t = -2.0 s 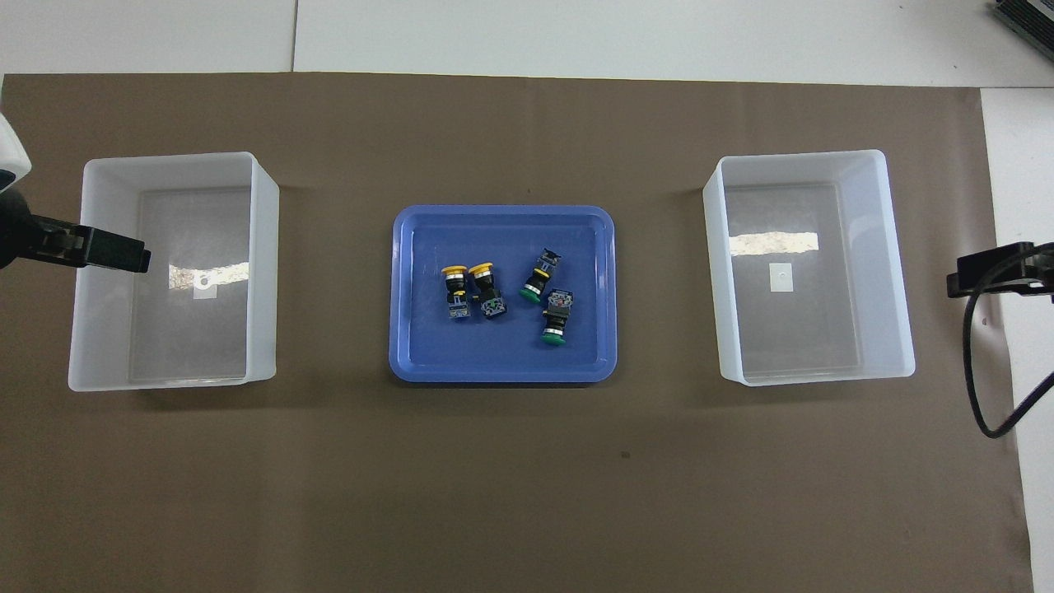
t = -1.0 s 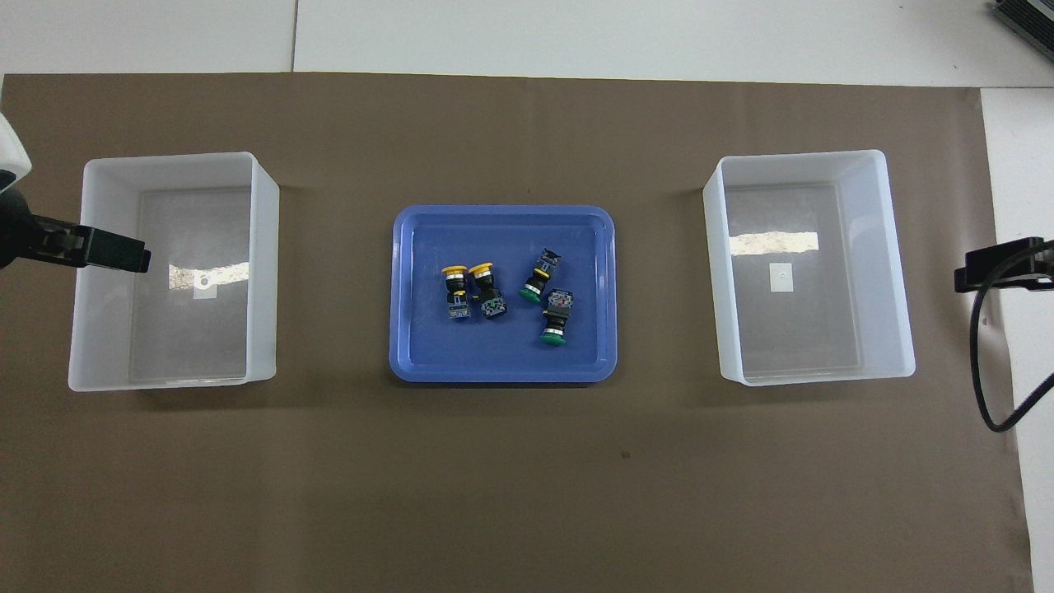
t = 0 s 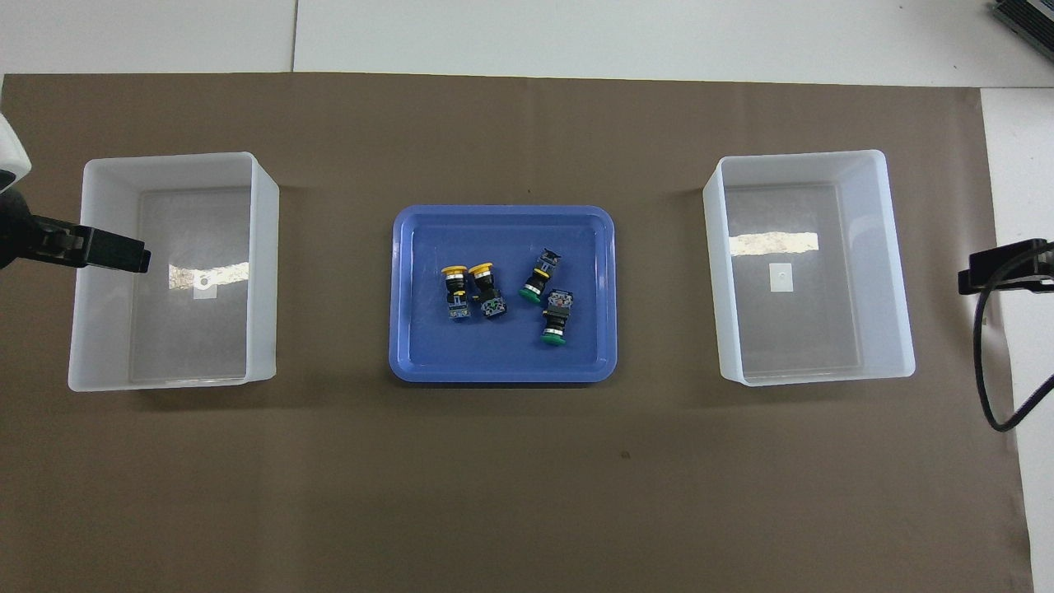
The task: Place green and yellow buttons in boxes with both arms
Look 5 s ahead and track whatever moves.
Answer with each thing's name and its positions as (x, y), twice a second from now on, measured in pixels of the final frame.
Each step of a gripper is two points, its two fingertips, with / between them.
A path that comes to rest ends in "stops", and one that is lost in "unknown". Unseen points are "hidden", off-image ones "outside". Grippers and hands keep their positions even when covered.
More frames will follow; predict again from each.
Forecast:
yellow push button: (456, 292) (456, 292) (456, 292) (456, 292) (456, 292) (456, 292) (456, 292) (456, 292) hidden hidden (374, 232)
green push button: (540, 275) (540, 275) (540, 275) (540, 275) (540, 275) (540, 275) hidden (636, 222) (773, 209) (815, 227) (803, 249)
robot's left gripper: (139, 259)/(48, 247) (166, 293)/(76, 276) (163, 272)/(73, 256) (218, 241)/(137, 224) (349, 241)/(280, 233) (406, 258)/(344, 253) (432, 261)/(373, 259) (461, 278)/(404, 275) (474, 299)/(432, 298) (460, 299)/(441, 299) (404, 254)/(383, 256)
robot's right gripper: outside/(968, 282) outside/(967, 277) (820, 232)/(743, 214) (663, 245)/(600, 225) (595, 261)/(538, 249) (577, 272)/(522, 266) (560, 275)/(540, 273) (629, 221)/(606, 218) (788, 199)/(764, 198) (829, 225)/(807, 226) (819, 246)/(798, 247)

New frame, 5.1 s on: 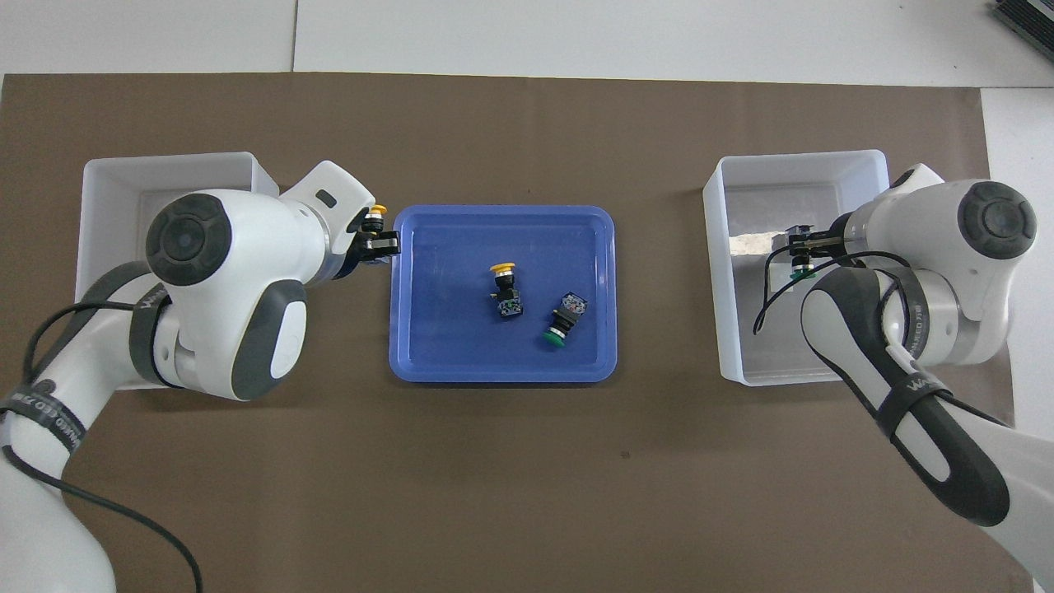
yellow push button: (374, 232) (244, 198) (187, 208) (189, 216) (206, 214) (216, 211) (216, 211) hidden (216, 211) stops
green push button: (565, 320) (565, 320) (565, 320) (565, 320) (565, 320) (565, 319) (576, 303) (705, 242) (818, 273) (802, 300) (789, 308)
robot's left gripper: (390, 247)/(369, 249) (252, 212)/(230, 213) (190, 219)/(168, 220) (200, 230)/(179, 230) (217, 227)/(198, 227) (217, 211)/(186, 211) (210, 198)/(171, 196) (331, 205)/(289, 205) (477, 250)/(432, 251) (542, 292)/(486, 295) (532, 312)/(506, 315)
robot's right gripper: (821, 246)/(796, 247) (839, 229)/(778, 232) (743, 236)/(680, 221) (629, 282)/(572, 257) (584, 314)/(532, 290) (585, 322)/(539, 301) (581, 299)/(557, 288) (731, 232)/(701, 225) (829, 264)/(800, 265) (812, 297)/(785, 300) (823, 292)/(772, 297)

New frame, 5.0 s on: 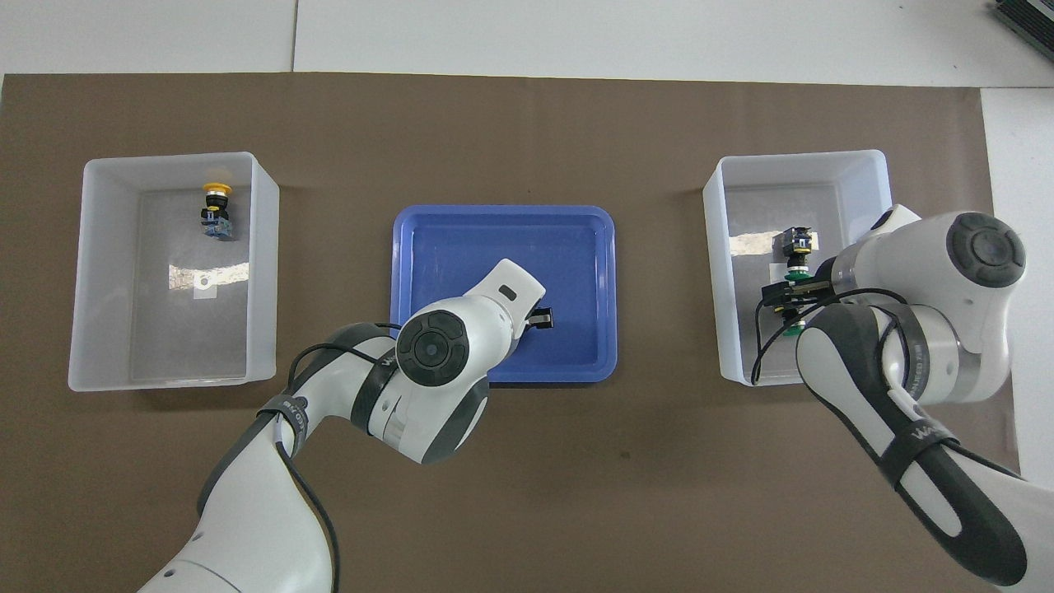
yellow push button: hidden hidden (313, 205) (220, 202) (169, 204) (179, 204) (188, 209) stops
robot's left gripper: (532, 312)/(506, 315) (486, 270)/(462, 275) (316, 217)/(289, 221) (192, 219)/(164, 218) (191, 237)/(164, 237) (197, 229)/(172, 229) (204, 216)/(146, 215) (194, 212)/(129, 207) (207, 241)/(132, 234) (174, 235)/(86, 227) (143, 225)/(49, 218)
robot's right gripper: (822, 293)/(772, 298) (875, 245)/(809, 248) (950, 259)/(869, 251) (1045, 271)/(948, 260) outside/(957, 281) outside/(955, 283) outside/(967, 285) outside/(968, 278) outside/(962, 283) stops

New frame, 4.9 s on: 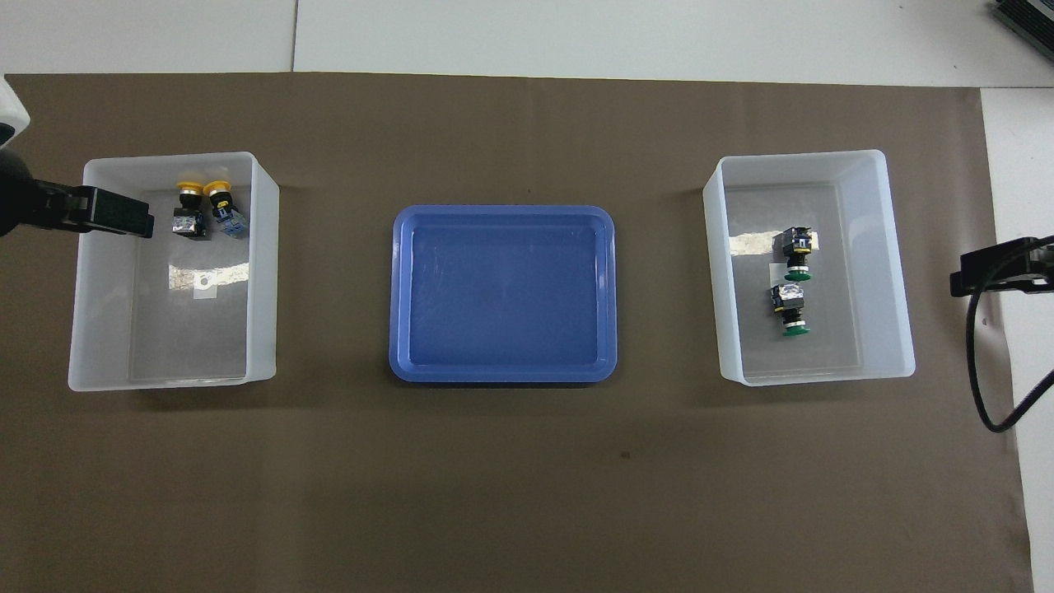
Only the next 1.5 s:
robot's left gripper: (142, 225)/(48, 218) (143, 233)/(49, 226) (126, 239)/(32, 229) (84, 255)/outside

